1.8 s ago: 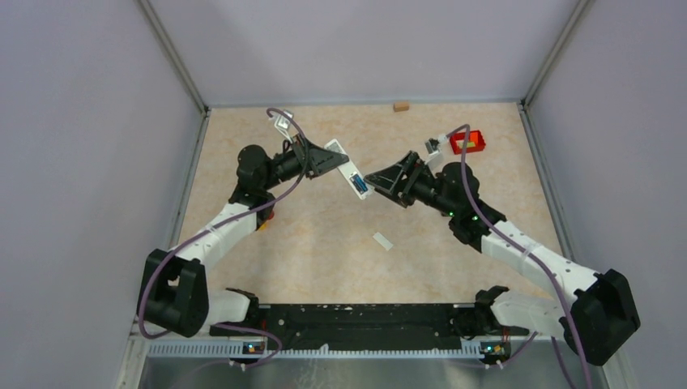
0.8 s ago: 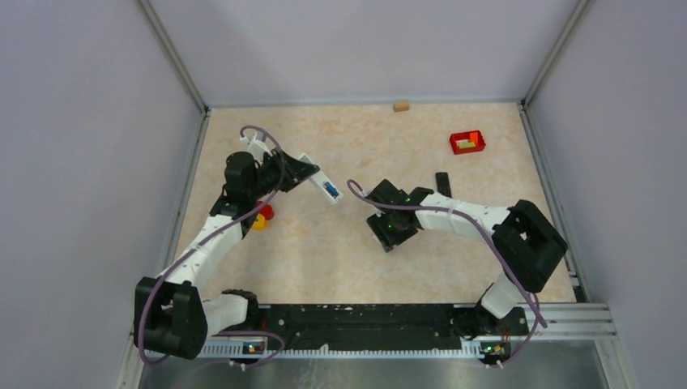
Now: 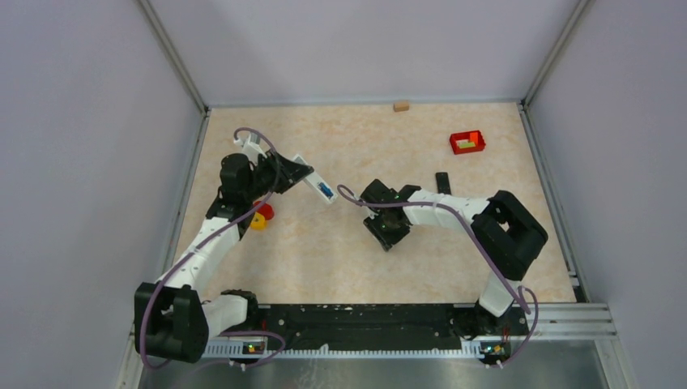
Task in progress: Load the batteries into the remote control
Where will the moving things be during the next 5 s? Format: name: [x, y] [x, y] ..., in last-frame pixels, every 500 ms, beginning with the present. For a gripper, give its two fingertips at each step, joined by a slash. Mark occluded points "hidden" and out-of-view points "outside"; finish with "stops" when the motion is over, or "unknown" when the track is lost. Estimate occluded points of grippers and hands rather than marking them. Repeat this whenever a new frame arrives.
white remote control: [315, 178] [316, 182] [324, 186] [336, 190] stops
white battery cover: [383, 241] hidden hidden hidden [350, 204] [348, 202] stops
robot's left gripper: [308, 170]/[311, 168] [309, 172]/[311, 170] [320, 177]/[323, 175] [334, 179]/[337, 178] stops
robot's right gripper: [386, 249]/[393, 243] [387, 246]/[392, 242] [377, 227]/[382, 223] [360, 219]/[366, 215] [356, 217]/[361, 213] stops

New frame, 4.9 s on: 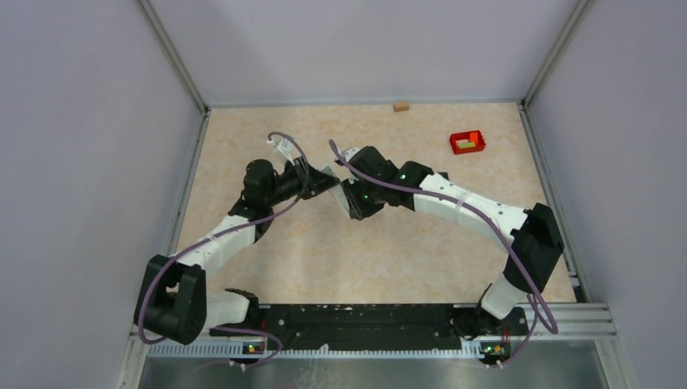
white remote control: [338, 191] [338, 191] [338, 191] [337, 191] [335, 190] [336, 189] [337, 186] [337, 181] [336, 177] [334, 174] [332, 171]
white battery cover: [345, 202] [345, 202] [345, 202] [344, 201] [342, 201] [343, 200] [345, 197] [345, 192] [346, 187] hidden hidden
robot's left gripper: [337, 181]/[340, 180] [337, 181]/[340, 180] [338, 180]/[340, 179] [338, 181]/[340, 180] [335, 180]/[337, 178] [335, 179]/[336, 177] [334, 176]/[335, 173] [333, 169]/[334, 166] [333, 167]/[333, 164] [331, 164]/[331, 161] [330, 161]/[329, 157]
robot's right gripper: [352, 214]/[358, 211] [350, 216]/[356, 213] [350, 215]/[355, 212] [350, 213]/[354, 211] [349, 209]/[353, 207] [347, 200]/[354, 198] [352, 185]/[367, 184] [350, 195]/[370, 203] [346, 184]/[359, 196] [346, 186]/[350, 191] [345, 185]/[348, 188]

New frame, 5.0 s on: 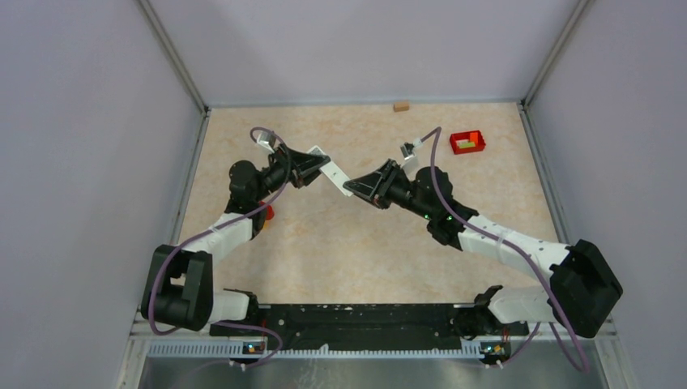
white remote control: [332, 171] [321, 166] [315, 168] [316, 169] [327, 184] [333, 186] [336, 192] [334, 190] [333, 185] [334, 188] [335, 192]
robot's left gripper: [330, 161]/[329, 157] [322, 154]/[321, 151] [317, 155]/[317, 153] [319, 155]/[319, 153] [335, 172]/[335, 170] [339, 172]/[339, 170] [344, 178]/[344, 176] [343, 177]/[343, 175] [340, 171]/[340, 169] [343, 176]/[343, 175] [343, 178]/[343, 176]
robot's right gripper: [345, 185]/[348, 187] [333, 182]/[336, 184] [326, 184]/[328, 188] [324, 187]/[326, 191] [325, 182]/[328, 189] [328, 182]/[335, 191] [334, 205]/[339, 203] [335, 204]/[337, 203] [336, 195]/[338, 197] [334, 196]/[337, 197] [333, 200]/[333, 200]

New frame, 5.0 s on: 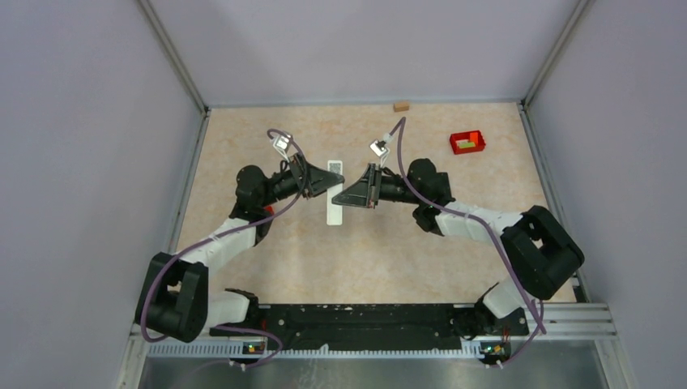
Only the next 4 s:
white remote control: [335, 192] [366, 187] [416, 201] [425, 204] [426, 207] [430, 207] stops
robot's left gripper: [343, 178]/[343, 176] [321, 172]/[336, 164] [301, 187]/[323, 177] [301, 187]/[323, 177] [303, 186]/[325, 175] [301, 184]/[324, 174] [282, 178]/[308, 170] [231, 173]/[262, 165] unknown
robot's right gripper: [333, 200]/[333, 200] [356, 194]/[359, 194] [419, 206]/[423, 205] [432, 209]/[435, 207] [421, 212]/[429, 209] [404, 202]/[417, 199] [441, 174]/[467, 177] [540, 172]/[574, 192] unknown

